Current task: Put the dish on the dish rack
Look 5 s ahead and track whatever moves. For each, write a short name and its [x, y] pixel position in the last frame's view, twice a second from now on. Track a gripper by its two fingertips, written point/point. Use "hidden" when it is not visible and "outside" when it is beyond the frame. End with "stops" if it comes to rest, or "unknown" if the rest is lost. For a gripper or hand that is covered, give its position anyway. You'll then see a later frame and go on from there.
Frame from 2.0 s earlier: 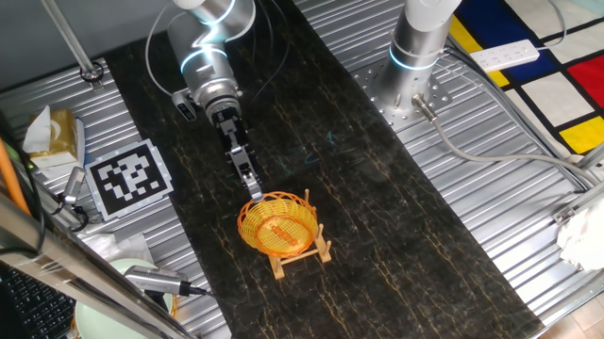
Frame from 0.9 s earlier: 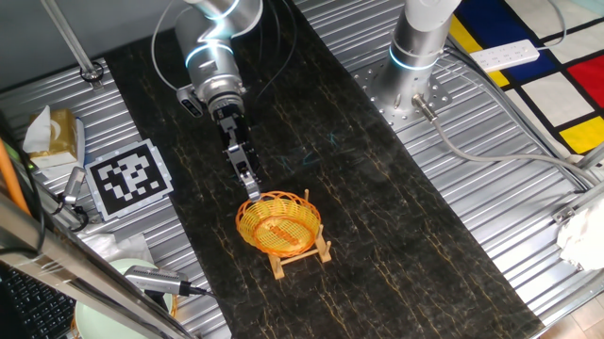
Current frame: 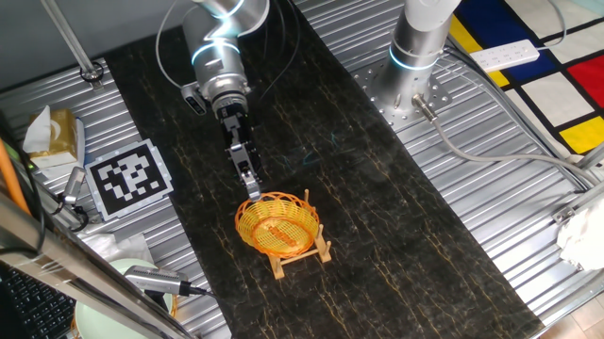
orange woven basket dish: [277, 225] [277, 225] [276, 225] [272, 224] [270, 223] [271, 222] [270, 218] [267, 207] [258, 199] [247, 200] [253, 189]
gripper: [259, 200]/[259, 200] [260, 198]/[260, 199] [260, 199]/[260, 200] [259, 199]/[259, 199] [259, 197]/[259, 197] [256, 198]/[256, 198] [255, 195]/[255, 195] [258, 188]/[258, 188] [261, 182]/[261, 181] [253, 193]/[253, 192] [257, 185]/[257, 185]

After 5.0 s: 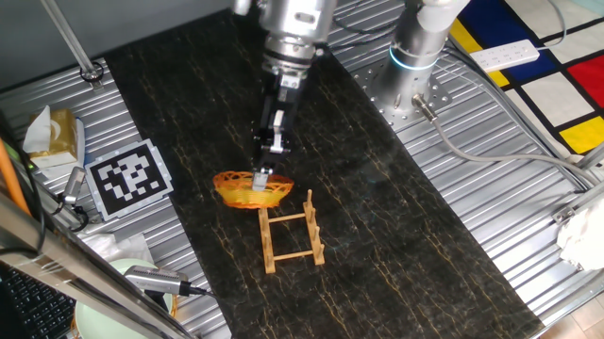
orange woven basket dish: [253, 189] [250, 203] [254, 203] [257, 205] [254, 202] [252, 194] [247, 186] [253, 184] [271, 184] [283, 199] [276, 205]
gripper: [256, 186]/[256, 185] [252, 193]/[252, 193] [252, 192]/[252, 192] [254, 189]/[254, 189] [254, 191]/[254, 191] [254, 191]/[254, 191] [254, 190]/[254, 190] [258, 190]/[257, 189] [282, 188]/[282, 188] [290, 191]/[290, 191] [270, 191]/[270, 191]

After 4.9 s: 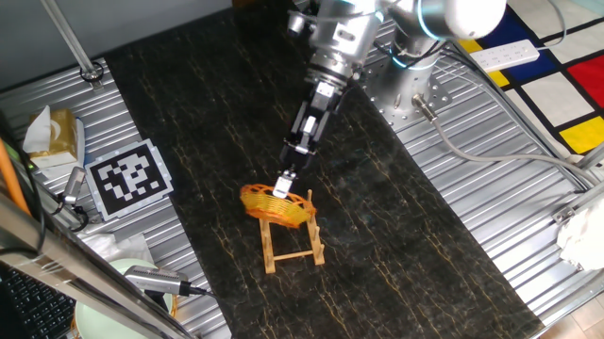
orange woven basket dish: [277, 205] [273, 206] [279, 215] [287, 226] [285, 223] [286, 223] [286, 228] [287, 224] [288, 228] [287, 228] [284, 228]
gripper: [281, 193]/[281, 192] [268, 192]/[268, 191] [285, 205]/[285, 204] [307, 201]/[307, 201] [289, 197]/[289, 197] [292, 198]/[292, 198] [291, 205]/[290, 205] [292, 204]/[292, 204] [292, 208]/[291, 208] [291, 206]/[291, 206] [286, 209]/[286, 209]

